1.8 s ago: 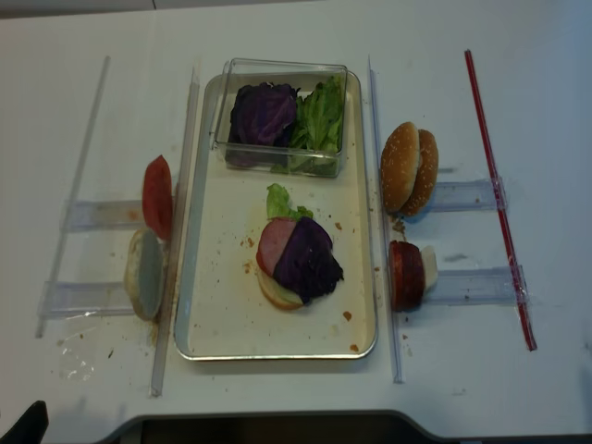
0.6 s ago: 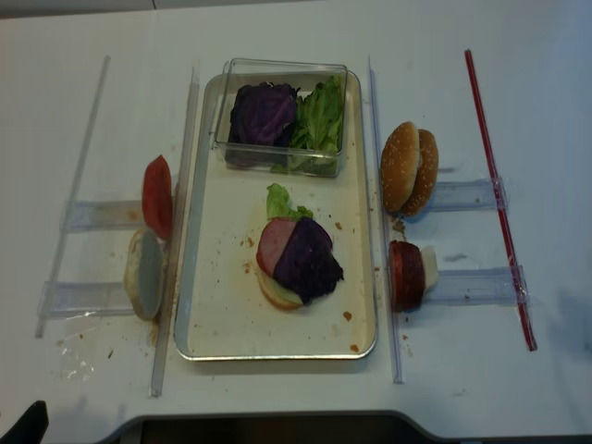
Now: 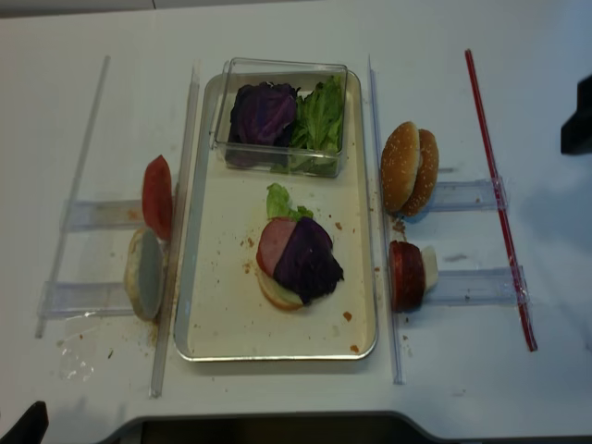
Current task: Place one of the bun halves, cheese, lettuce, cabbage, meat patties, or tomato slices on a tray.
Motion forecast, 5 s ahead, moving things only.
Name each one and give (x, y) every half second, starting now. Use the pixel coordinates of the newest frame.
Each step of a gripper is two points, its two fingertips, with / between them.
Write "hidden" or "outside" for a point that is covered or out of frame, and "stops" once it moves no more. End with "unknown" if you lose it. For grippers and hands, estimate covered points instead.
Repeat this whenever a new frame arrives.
right gripper: (563, 152)/(590, 155) (489, 102)/(556, 108) (444, 111)/(506, 116) (398, 119)/(456, 124) (375, 132)/(431, 138) (365, 147)/(422, 155) (368, 158)/(417, 163) (372, 169)/(413, 170) (379, 174)/(410, 174) (382, 177)/(410, 176) (381, 180)/(410, 178)

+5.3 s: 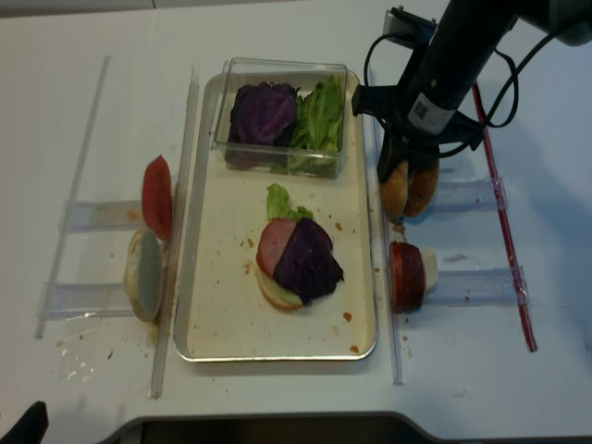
sesame bun top: (395, 175) (392, 168) (388, 161) (385, 154) (381, 140) (367, 134) (335, 155) (300, 181) (271, 188) (256, 200) (259, 218)
right gripper: (381, 181)/(410, 179) (378, 173)/(407, 172) (374, 165)/(404, 164) (371, 158)/(401, 156) (367, 142)/(396, 141) (353, 137)/(383, 135) (321, 159)/(351, 156) (286, 185)/(316, 181) (256, 194)/(285, 192) (241, 204)/(268, 206) (247, 217)/(268, 223)

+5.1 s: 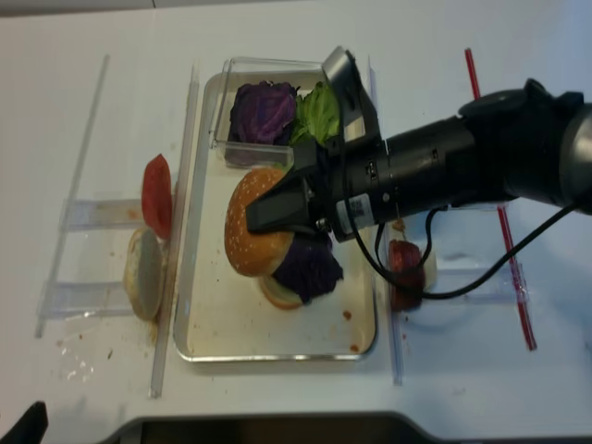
sesame bun top: (260, 221) (269, 226) (277, 227) (284, 221) (288, 218) (291, 223) (297, 230) (302, 231) (302, 234) (302, 236) (303, 239)
right gripper: (248, 219)/(268, 226) (257, 224)/(277, 230) (265, 224)/(285, 230) (271, 217)/(291, 224) (277, 215)/(297, 222) (280, 221)/(301, 228) (282, 228)/(309, 239) (284, 231)/(323, 245) (290, 239)/(332, 251) (299, 247)/(338, 254) (307, 249)/(345, 251)

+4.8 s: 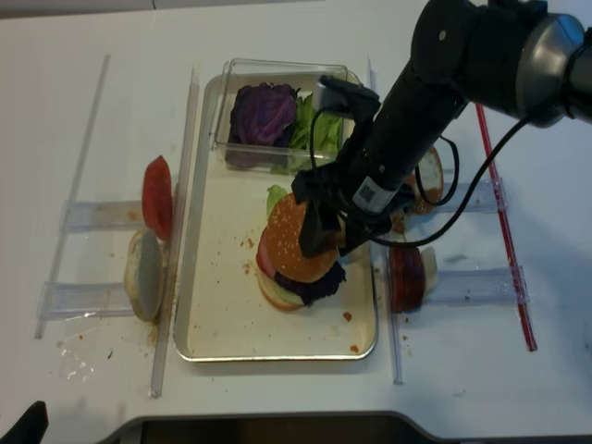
right gripper: (304, 252)/(342, 254) (310, 245)/(349, 245) (318, 236)/(359, 234) (329, 227)/(371, 223) (340, 211)/(382, 206) (351, 195)/(393, 188) (384, 178)/(428, 172) (451, 158)/(498, 157) (506, 168)/(549, 169) (544, 222)/(573, 223) (580, 283)/(590, 283)

